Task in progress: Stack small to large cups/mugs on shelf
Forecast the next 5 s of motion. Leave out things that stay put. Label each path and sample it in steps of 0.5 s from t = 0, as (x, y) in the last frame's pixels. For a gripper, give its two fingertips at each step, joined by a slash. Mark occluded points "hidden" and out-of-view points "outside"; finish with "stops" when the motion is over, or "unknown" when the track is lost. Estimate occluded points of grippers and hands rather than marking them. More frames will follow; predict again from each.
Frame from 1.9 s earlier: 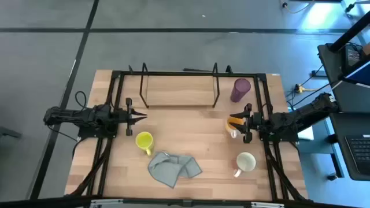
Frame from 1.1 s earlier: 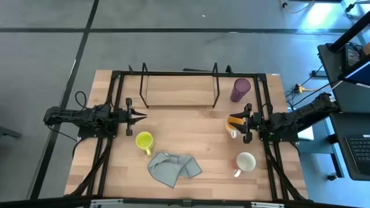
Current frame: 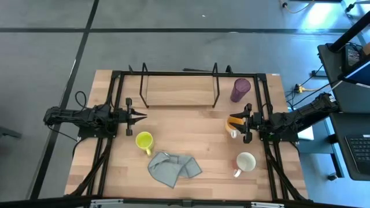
robot's right gripper: (229, 123)/(230, 116) (229, 123)/(230, 116) (231, 121)/(231, 114) (246, 106)/(244, 99) (243, 71)/(251, 67) (248, 67)/(255, 67) (244, 60)/(250, 61) (249, 66)/(256, 66) (248, 73)/(255, 71) (247, 80)/(253, 78) (246, 87)/(252, 84)

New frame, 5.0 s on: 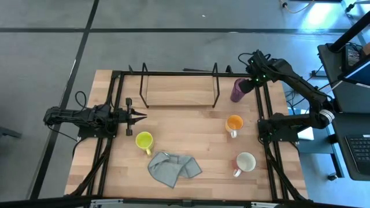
purple plastic cup: (240, 90) (240, 90) (240, 90) (240, 90) (242, 88) (245, 81) (236, 78) (221, 79) (209, 80) stops
robot's right gripper: (246, 87)/(252, 84) (243, 86)/(249, 84) (243, 84)/(247, 82) (247, 83)/(247, 83) (247, 83)/(248, 83) (253, 75)/(253, 75) (246, 65)/(246, 64) (221, 64)/(221, 64) (211, 71)/(211, 71) stops

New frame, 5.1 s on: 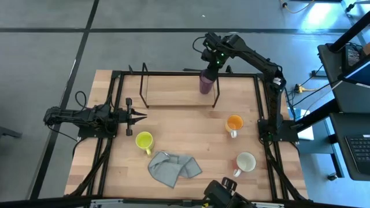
robot's right gripper: (209, 73)/(210, 72) (210, 75)/(210, 75) (210, 73)/(211, 72) (210, 73)/(211, 70) (207, 68)/(209, 64) (213, 81)/(215, 76) (231, 105)/(235, 102) (254, 137)/(259, 136) (252, 153)/(257, 151) (251, 156)/(256, 154) (248, 158)/(252, 155)

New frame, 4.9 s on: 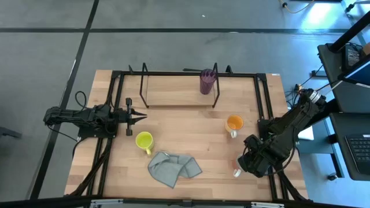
red and white mug: (245, 163) (242, 161) (240, 160) (231, 155) (214, 144) (197, 132) (187, 115) (187, 106) (187, 96) (187, 91) (187, 91)
robot's right gripper: (249, 158)/(253, 155) (248, 158)/(252, 155) (248, 155)/(249, 155) (238, 150)/(238, 150) (220, 137)/(220, 136) (201, 123)/(201, 123) (189, 105)/(190, 105) (191, 89)/(191, 88) (190, 83)/(190, 83) stops

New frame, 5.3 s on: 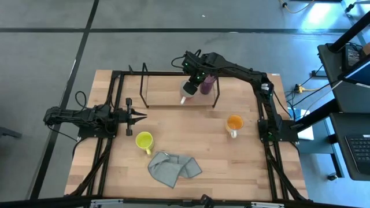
robot's right gripper: (193, 83)/(193, 82) (191, 83)/(191, 82) (189, 83)/(191, 80) (185, 78)/(187, 76) (176, 92)/(176, 92) (175, 101)/(175, 101) (176, 98)/(176, 98) (179, 101)/(179, 101) (183, 100)/(183, 100) (187, 98)/(187, 98) (188, 95)/(188, 95)

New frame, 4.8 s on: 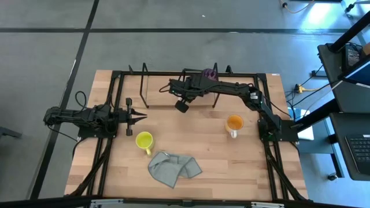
robot's right gripper: (187, 96)/(187, 96) (192, 93)/(192, 93) (190, 102)/(190, 102) (181, 103)/(181, 103) (175, 95)/(175, 95) (179, 93)/(179, 93) (182, 95)/(182, 95) (183, 94)/(183, 93) (184, 94)/(184, 94) (179, 97)/(179, 97) (173, 85)/(173, 85)

